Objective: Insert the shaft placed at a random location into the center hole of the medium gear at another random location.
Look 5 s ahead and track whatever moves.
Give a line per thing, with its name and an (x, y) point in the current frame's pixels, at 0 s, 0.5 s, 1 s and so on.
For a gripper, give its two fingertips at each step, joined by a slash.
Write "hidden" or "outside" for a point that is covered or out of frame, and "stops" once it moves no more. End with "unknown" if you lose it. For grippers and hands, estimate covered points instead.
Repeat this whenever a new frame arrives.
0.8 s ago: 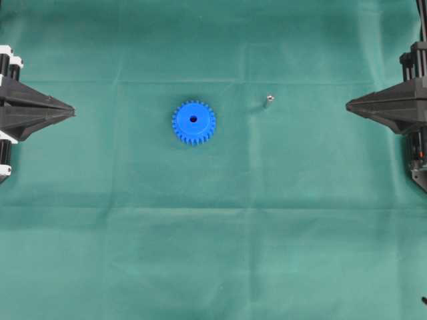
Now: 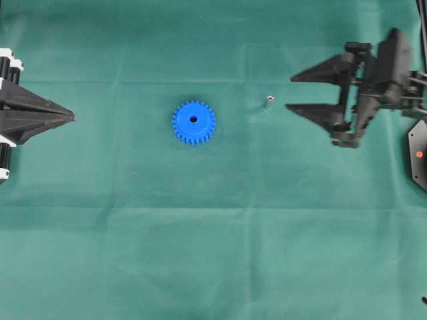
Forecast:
small metal shaft: (269, 101) (269, 101) (269, 101) (269, 101) (266, 97) (262, 92) (223, 100) (193, 108) (192, 111) (193, 115) (193, 118)
robot's right gripper: (283, 109)/(289, 74) (256, 118)/(265, 83) (262, 112)/(270, 84) (265, 101)/(267, 96) (263, 90)/(264, 84) (261, 88)/(262, 83) (212, 101)/(213, 94) (184, 107)/(185, 101) (186, 111)/(187, 105) (187, 113)/(188, 108) (188, 118)/(189, 112)

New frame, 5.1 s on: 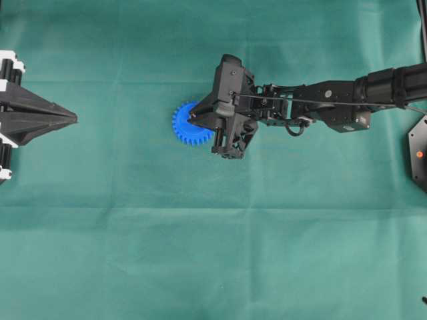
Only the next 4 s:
robot's right gripper: (187, 118)/(188, 112) (187, 119)/(188, 113) (186, 128)/(189, 107) (183, 131)/(188, 94) (211, 129)/(216, 91) (230, 132)/(235, 93) stops

